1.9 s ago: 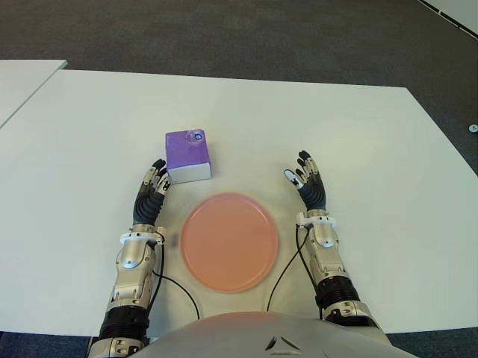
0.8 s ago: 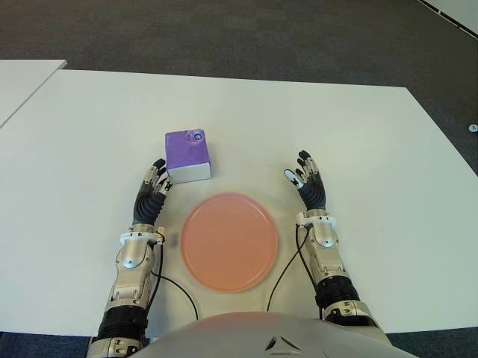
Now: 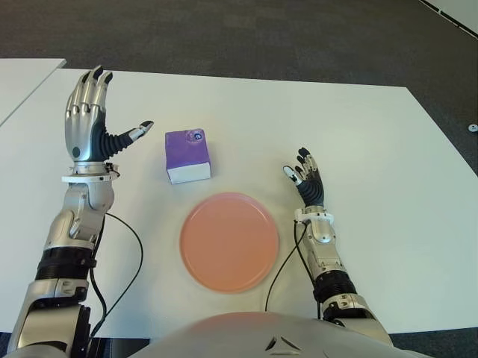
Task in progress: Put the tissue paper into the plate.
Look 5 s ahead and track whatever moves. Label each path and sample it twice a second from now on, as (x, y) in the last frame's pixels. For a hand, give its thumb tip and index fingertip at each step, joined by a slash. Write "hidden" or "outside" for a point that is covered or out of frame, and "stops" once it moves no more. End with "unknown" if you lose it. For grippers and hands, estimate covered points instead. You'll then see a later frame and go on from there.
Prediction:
left robot hand: (152, 122)/(111, 72) (175, 131)/(144, 72) (194, 144)/(184, 87) (205, 157)/(209, 104) (208, 165)/(216, 117) (207, 167)/(214, 124) (203, 165)/(208, 124) (202, 164)/(205, 124) (201, 167)/(204, 127) (199, 172)/(202, 132) (194, 177)/(195, 138)

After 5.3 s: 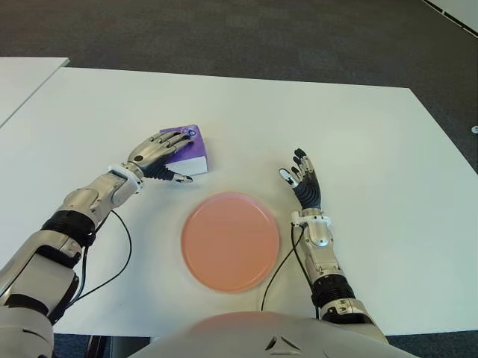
purple tissue pack: (184, 151) (179, 146) stops
left robot hand: (192, 180)/(191, 141) (191, 175)/(187, 137) (191, 172)/(186, 135) (191, 171)/(186, 133) (193, 170)/(188, 131) (193, 169)/(188, 130) (192, 168)/(187, 132) (190, 168)/(186, 134) stops
right robot hand: (280, 170)/(298, 149) (279, 171)/(297, 150) (283, 188)/(299, 160) (286, 194)/(301, 165) (288, 196)/(303, 168) (289, 198)/(304, 170) (286, 201)/(302, 171) (284, 203)/(299, 172) stops

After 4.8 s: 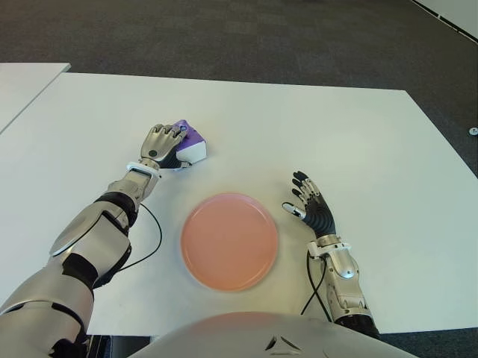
purple tissue pack: (180, 145) (180, 145) (175, 148) (176, 151) (181, 150) (184, 128) (186, 92) (203, 108) (228, 158) (226, 211) (222, 221)
left robot hand: (190, 164)/(186, 132) (190, 165)/(186, 133) (185, 164)/(179, 135) (189, 165)/(176, 137) (194, 163)/(181, 135) (198, 144)/(179, 113) (202, 115)/(173, 77) (215, 133)/(191, 90) (234, 182)/(226, 135) (225, 232)/(237, 187) (221, 243)/(238, 201)

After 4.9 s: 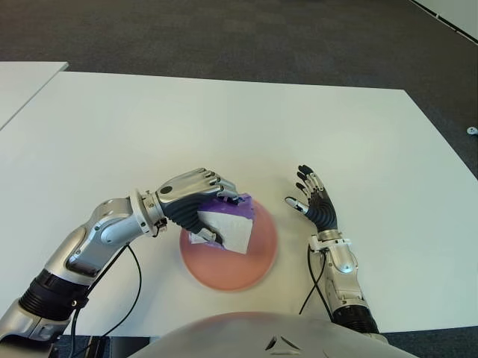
purple tissue pack: (223, 222) (220, 220) (223, 218) (223, 231) (227, 227) stops
left robot hand: (222, 243)/(238, 201) (218, 240)/(236, 201) (221, 239)/(240, 198) (223, 258)/(249, 208) (218, 260)/(249, 208) (219, 259)/(250, 208) (199, 223)/(224, 176) (165, 163)/(180, 123) (148, 131)/(152, 97) (156, 140)/(150, 112) (165, 151)/(154, 128)

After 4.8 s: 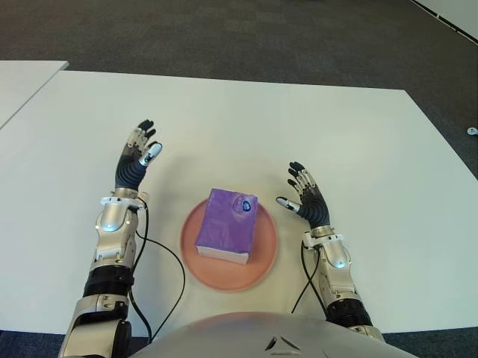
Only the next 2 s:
left robot hand: (161, 145)/(149, 121) (172, 160)/(161, 139) (181, 173)/(172, 154) (182, 178)/(173, 158) (178, 181)/(171, 161)

